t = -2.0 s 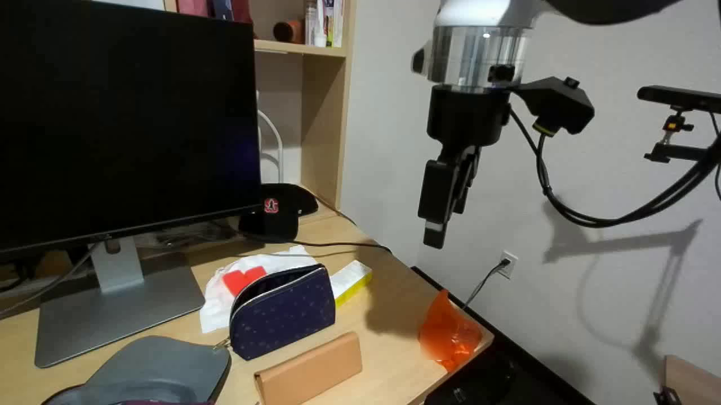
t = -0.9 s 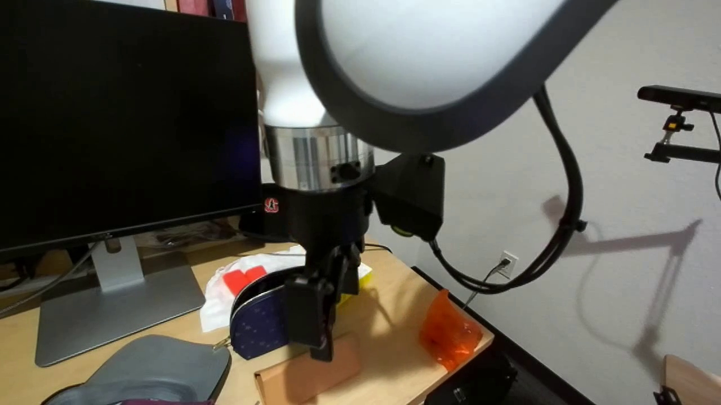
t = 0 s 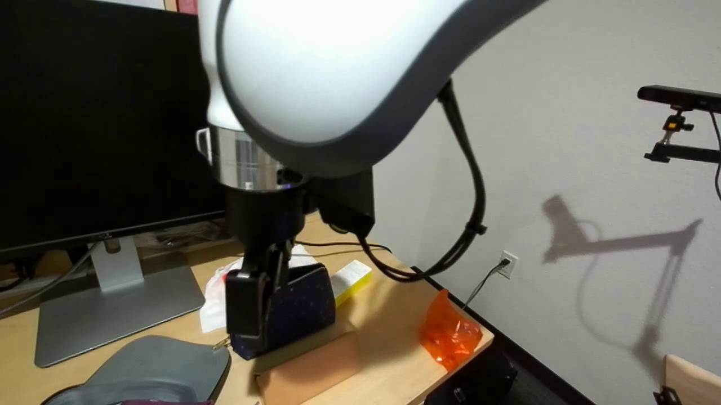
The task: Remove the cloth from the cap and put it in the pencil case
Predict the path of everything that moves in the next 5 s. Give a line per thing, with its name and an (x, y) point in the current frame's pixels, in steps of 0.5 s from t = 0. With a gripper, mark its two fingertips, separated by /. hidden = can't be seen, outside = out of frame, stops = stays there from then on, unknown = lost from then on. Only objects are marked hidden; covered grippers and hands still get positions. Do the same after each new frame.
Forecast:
gripper: (283, 286)/(261, 343) (216, 341)/(207, 403) (194, 356)/outside (171, 388)/outside outside outside outside outside outside outside outside

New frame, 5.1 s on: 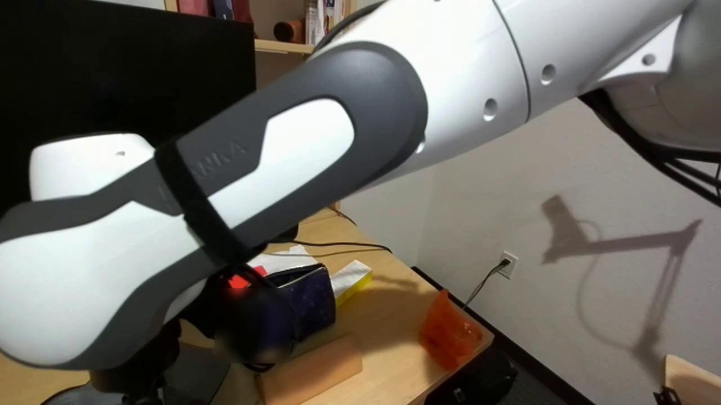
purple cloth: hidden hidden hidden hidden (137, 363) (197, 314) (255, 296) (265, 289) (274, 282) (273, 284) (263, 292)
gripper: outside outside outside outside (150, 361)/(149, 367) (213, 304)/(212, 308) (274, 295)/(274, 299) (288, 286)/(287, 290) (292, 276)/(291, 280) (296, 278)/(295, 282) (292, 316)/(291, 320)

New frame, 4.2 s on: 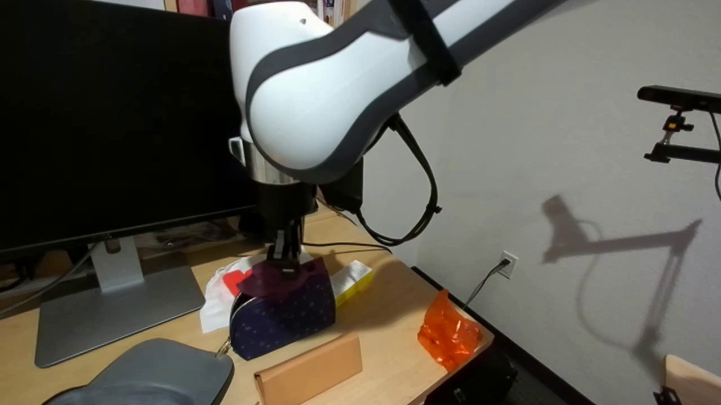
purple cloth: (278, 279) (269, 287) (260, 296) (255, 289) (260, 252) (264, 261) (265, 267) (266, 279) (263, 281) stops
gripper: (294, 274)/(293, 278) (296, 294)/(295, 298) (288, 315)/(287, 319) (276, 298)/(275, 302) (281, 254)/(280, 258) (286, 260)/(285, 264) (286, 267)/(286, 271) (285, 281)/(284, 286) (279, 270)/(274, 290) (265, 251)/(253, 290) (253, 242)/(237, 282)

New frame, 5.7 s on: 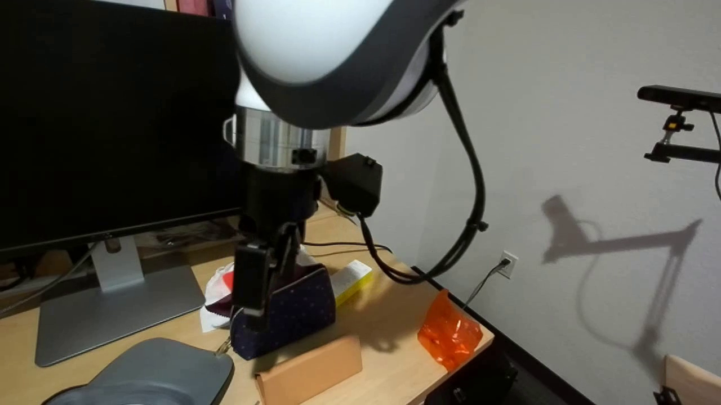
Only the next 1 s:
gripper: (286, 281)/(258, 326) (342, 268)/(313, 303) (389, 223)/(353, 246)

